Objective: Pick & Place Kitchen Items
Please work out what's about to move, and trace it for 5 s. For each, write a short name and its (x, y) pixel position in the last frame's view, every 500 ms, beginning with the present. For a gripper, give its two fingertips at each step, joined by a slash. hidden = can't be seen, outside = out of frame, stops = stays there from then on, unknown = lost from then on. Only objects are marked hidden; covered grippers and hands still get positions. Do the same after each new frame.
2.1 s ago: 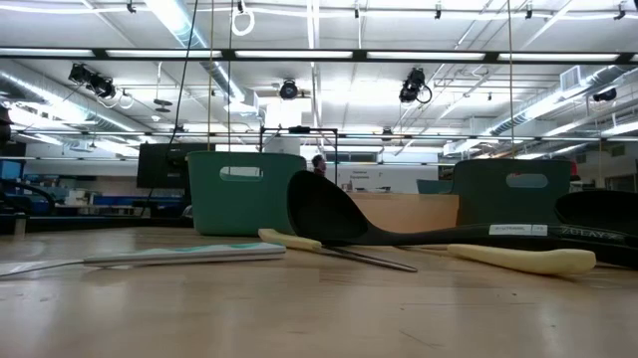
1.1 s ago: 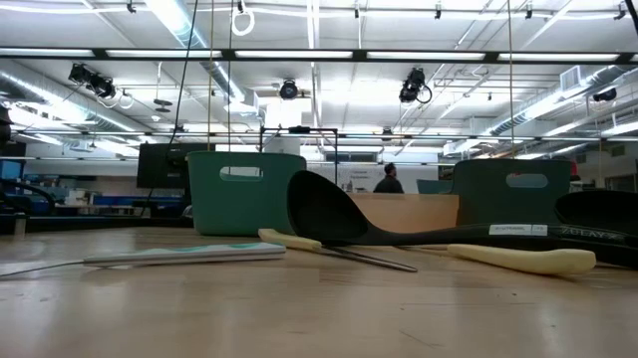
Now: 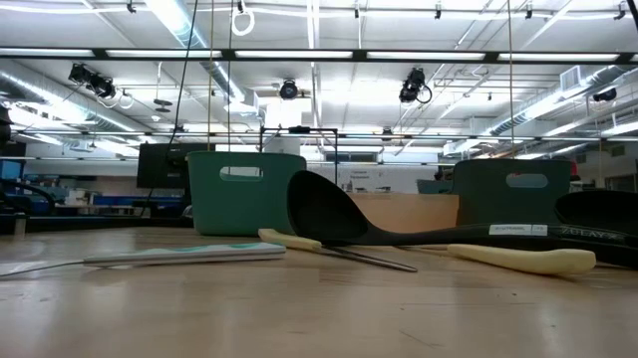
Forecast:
black slotted spatula: hidden hidden hidden hidden hidden hidden hidden (367, 0) (368, 1) (376, 6) (404, 13)
robot's right gripper: outside outside outside outside outside outside outside outside outside outside/(365, 10) (401, 15)/(403, 28)

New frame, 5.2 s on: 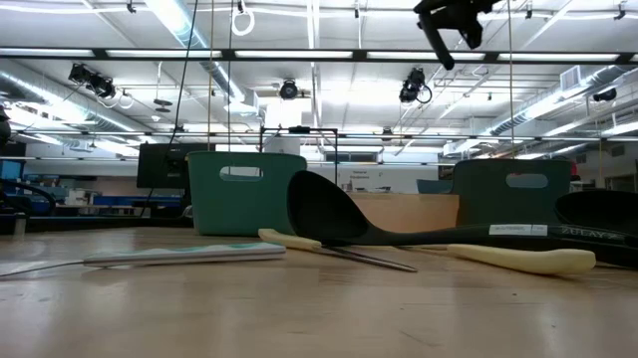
black slotted spatula: (419, 13) (462, 8) (494, 7) (514, 16) (522, 24) (515, 31) (499, 39) (484, 46) (479, 58) (492, 87) (507, 113)
robot's right gripper: (416, 13)/(418, 26) (457, 5)/(458, 18) (489, 5)/(489, 18) (508, 26)/(511, 36) (518, 36)/(523, 47) (514, 42)/(520, 51) (488, 40)/(494, 48) (476, 60)/(481, 67) (472, 74)/(477, 81) (488, 93)/(494, 102) (510, 121)/(518, 130)

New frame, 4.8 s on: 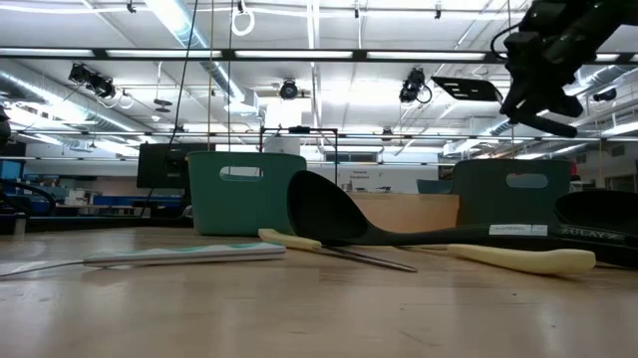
black slotted spatula: (502, 105) (511, 123) (516, 141) (516, 151) (516, 145) (518, 141) (523, 144) (526, 146) (526, 147) (532, 158) (532, 171)
robot's right gripper: (501, 114)/(509, 123) (521, 129)/(530, 137) (516, 149)/(525, 156) (516, 159)/(526, 165) (517, 158)/(527, 165) (527, 136)/(536, 142) (534, 140)/(543, 146) (538, 153)/(548, 158) (534, 154)/(544, 159) stops

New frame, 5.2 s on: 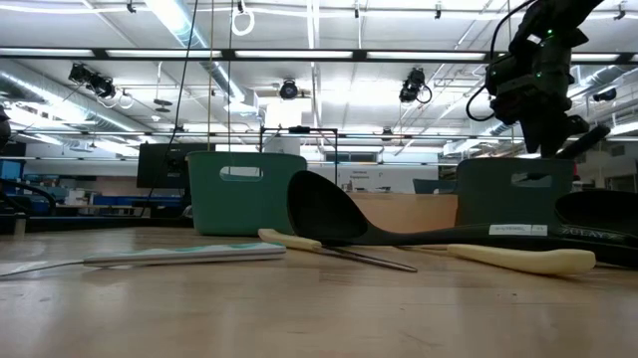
robot's right gripper: (531, 152)/(546, 161) (531, 144)/(545, 154) (528, 120)/(540, 131) (522, 113)/(531, 122) (497, 94)/(501, 99) (506, 90)/(506, 91) (491, 70)/(491, 70) (468, 36)/(468, 36) outside outside outside

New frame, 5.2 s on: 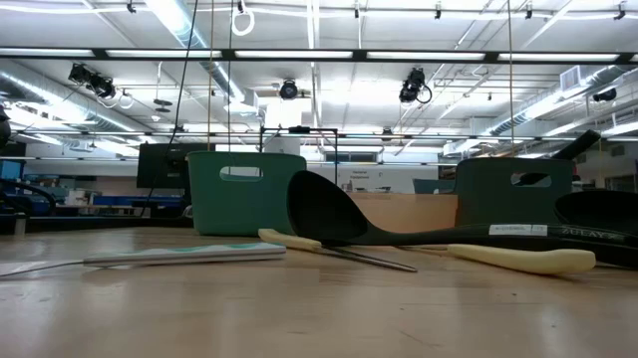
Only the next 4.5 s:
robot's right gripper: outside outside outside outside (524, 35)/(519, 40) (568, 53)/(534, 73) (608, 62)/(551, 87) (636, 83)/(554, 111) outside/(564, 111) outside/(570, 121)

